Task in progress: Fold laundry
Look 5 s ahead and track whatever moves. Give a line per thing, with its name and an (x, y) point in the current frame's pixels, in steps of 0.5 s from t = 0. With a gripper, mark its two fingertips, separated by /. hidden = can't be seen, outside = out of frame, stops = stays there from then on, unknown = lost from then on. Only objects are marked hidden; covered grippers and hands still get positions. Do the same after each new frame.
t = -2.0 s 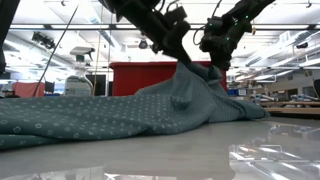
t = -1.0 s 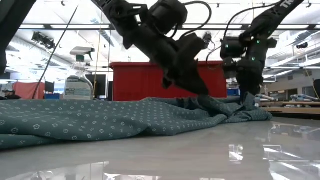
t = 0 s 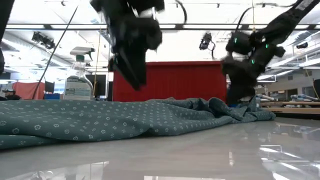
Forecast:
teal patterned shirt: (134, 118) (134, 118) (134, 118) (134, 118) (143, 109) (160, 90) (155, 97) (141, 122) (169, 118) (197, 113) (219, 110)
robot's left gripper: (138, 90)/(143, 84) (111, 69)/(105, 64) (43, 74)/(22, 62) outside (67, 99)/(28, 86) (12, 53)/outside outside outside outside (173, 65)/(173, 65) (172, 92)/(171, 88)
robot's right gripper: (225, 101)/(227, 106) (195, 59)/(198, 67) (142, 49)/(152, 61) (58, 69)/(81, 85) (233, 143)/(232, 138) outside/(319, 30) (249, 74)/(228, 102) outside outside (246, 72)/(246, 72) (234, 79)/(247, 82)

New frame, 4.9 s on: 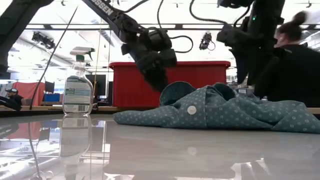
teal patterned shirt: (219, 110) (219, 110) (219, 110) (215, 110) (207, 109) (202, 93) (202, 82) (201, 100) (203, 103) (204, 106) (206, 107)
robot's left gripper: (172, 98)/(171, 96) (148, 88)/(142, 78) (116, 109)/(98, 103) (148, 106)/(133, 105) (139, 140)/(135, 140) (100, 59)/(98, 58) (142, 37)/(142, 36) (156, 94)/(156, 93) (159, 76)/(159, 70) (178, 101)/(177, 97) (163, 102)/(164, 98)
robot's right gripper: (239, 84)/(249, 87) (213, 50)/(227, 62) (242, 100)/(249, 105) (249, 110)/(256, 110) (270, 141)/(273, 140) outside (264, 48)/(264, 49) (227, 98)/(230, 99) (213, 66)/(222, 74) (234, 101)/(237, 103) (267, 108)/(266, 108)

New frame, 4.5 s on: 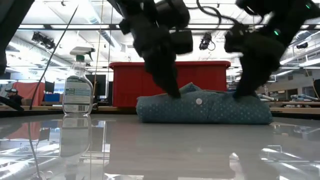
teal patterned shirt: (204, 106) (206, 107) (208, 107) (210, 107) (214, 107) (220, 62) (220, 106) (221, 103) (219, 107) (216, 111) (214, 110)
robot's left gripper: (178, 101)/(177, 97) (163, 102)/(164, 98) (155, 89)/(155, 87) (157, 103)/(156, 104) (162, 129)/(164, 131) (167, 16)/(167, 14) (151, 92)/(151, 91) (171, 74)/(174, 68) (187, 48)/(191, 41) (149, 117)/(150, 116) (170, 49)/(171, 47)
robot's right gripper: (234, 101)/(237, 103) (267, 108)/(266, 108) (258, 89)/(251, 91) (254, 98)/(246, 96) (269, 130)/(268, 130) (299, 10)/(298, 13) (266, 101)/(266, 102) (235, 62)/(239, 75) (229, 42)/(228, 52) (269, 109)/(268, 110) (232, 27)/(231, 28)

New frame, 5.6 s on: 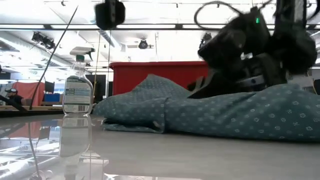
teal patterned shirt: (214, 110) (229, 111) (243, 111) (260, 112) (256, 111) (253, 109) stops
robot's left gripper: outside (128, 3)/(129, 1) (139, 28)/(139, 27) (132, 26)/(132, 25) outside (117, 27)/(120, 23) (127, 45)/(128, 42) (133, 65)/(136, 63) (134, 77)/(139, 76) (136, 86)/(139, 87) (141, 93)/(143, 93)
robot's right gripper: (175, 110)/(175, 110) (181, 120)/(181, 120) (215, 116)/(215, 116) (241, 112)/(242, 112) (225, 106)/(226, 106) (196, 68)/(199, 72) (165, 44)/(169, 49) (174, 37)/(178, 40) (174, 46)/(178, 48) (177, 42)/(180, 44) (176, 42)/(179, 44)

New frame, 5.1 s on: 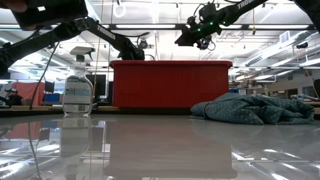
dark gray shorts: hidden hidden hidden hidden (130, 57) (124, 80) (139, 92) (140, 96) (140, 96) (143, 93) (153, 82)
robot's left gripper: (141, 93)/(142, 93) (148, 73)/(148, 73) (149, 24)/(149, 24) outside outside outside (137, 25)/(142, 19) (119, 34)/(112, 24) (92, 65)/(59, 61) (102, 101)/(75, 110) (151, 36)/(150, 36)
robot's right gripper: (175, 42)/(179, 44) (175, 42)/(178, 45) (172, 38)/(174, 42) (167, 28)/(168, 31) (181, 16)/(181, 17) (195, 28)/(195, 28) (209, 37)/(211, 43) (211, 48)/(214, 55) (211, 45)/(213, 52) (213, 46)/(215, 53) (209, 43)/(212, 50)

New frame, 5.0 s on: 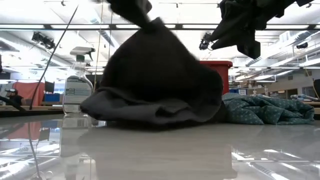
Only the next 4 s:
dark gray shorts: (154, 81) (155, 86) (155, 82) (154, 78) (154, 73) (153, 68) (153, 63) (140, 89) (138, 97)
robot's left gripper: (154, 33)/(154, 33) (155, 47)/(155, 47) (146, 55)/(146, 54) (142, 44)/(142, 44) outside outside outside (81, 21)/(81, 20) (86, 42)/(87, 42)
robot's right gripper: (210, 42)/(212, 49) (206, 52)/(214, 66) (141, 79)/(158, 113) (147, 101)/(148, 103) outside outside outside (182, 63)/(183, 64) (215, 82)/(219, 82)

